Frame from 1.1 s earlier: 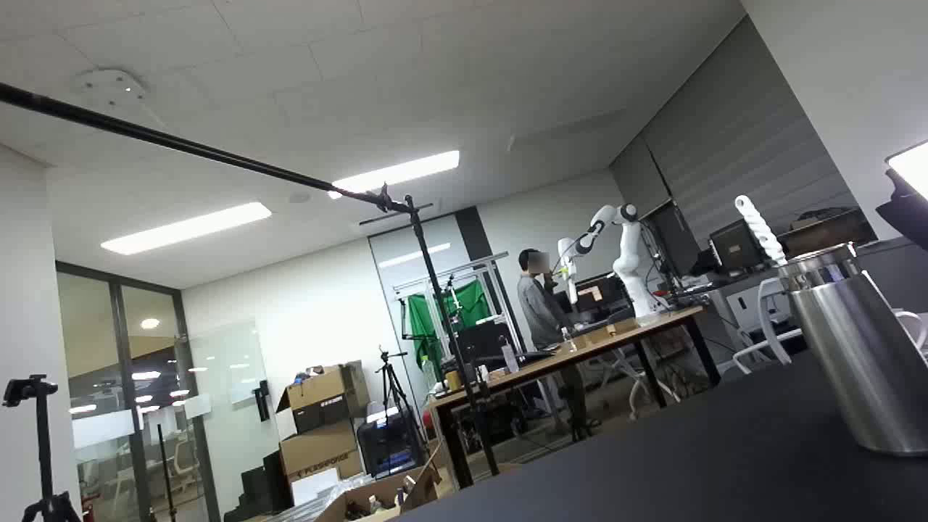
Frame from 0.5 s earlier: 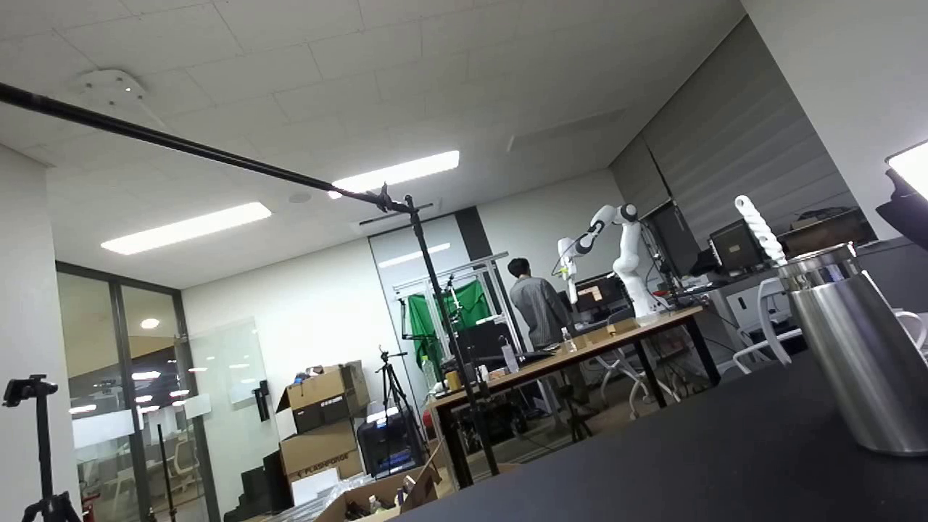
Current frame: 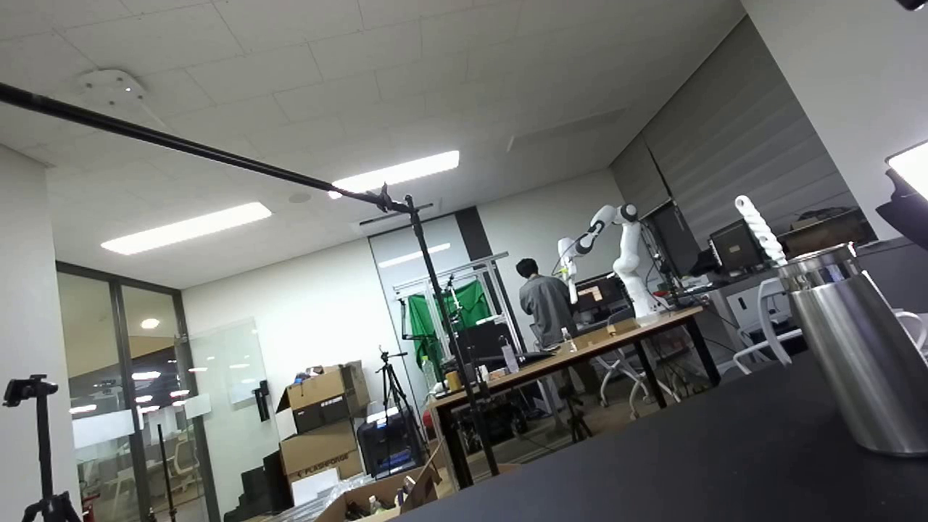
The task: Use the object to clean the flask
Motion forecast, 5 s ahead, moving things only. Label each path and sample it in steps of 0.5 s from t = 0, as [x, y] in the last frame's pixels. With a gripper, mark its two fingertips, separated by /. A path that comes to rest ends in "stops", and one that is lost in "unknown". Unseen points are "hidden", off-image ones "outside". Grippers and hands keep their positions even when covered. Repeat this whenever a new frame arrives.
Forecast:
white bottle brush: [806, 304] [806, 304] [806, 304] [806, 304] [806, 304] [806, 304] [809, 304] [819, 301] [829, 299] [828, 279] [851, 294]
gripper: outside outside/[896, 109] [852, 141]/[799, 162] [841, 153]/[790, 173] [831, 167]/[780, 186] [795, 202]/[748, 219] [780, 232]/[752, 242] [772, 240]/[764, 242] [776, 212]/[768, 215] [775, 169]/[767, 171] [818, 207]/[810, 210]

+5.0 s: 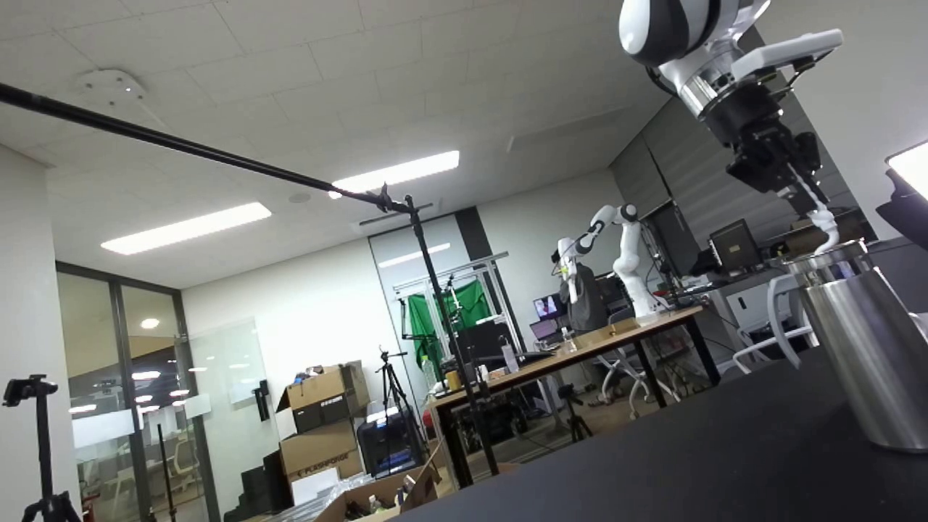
white bottle brush: [851, 294] [838, 292] [832, 279] [840, 293] [847, 297] [852, 294] [842, 284] [833, 275] [830, 266] stops
gripper: [818, 207]/[810, 210] [800, 203]/[793, 207] [784, 167]/[777, 170] [816, 219]/[809, 222] [772, 159]/[765, 163] [820, 206]/[813, 210] [780, 186]/[773, 189] [773, 172]/[766, 175] [803, 222]/[796, 225] [755, 153]/[749, 156] [800, 205]/[793, 208]

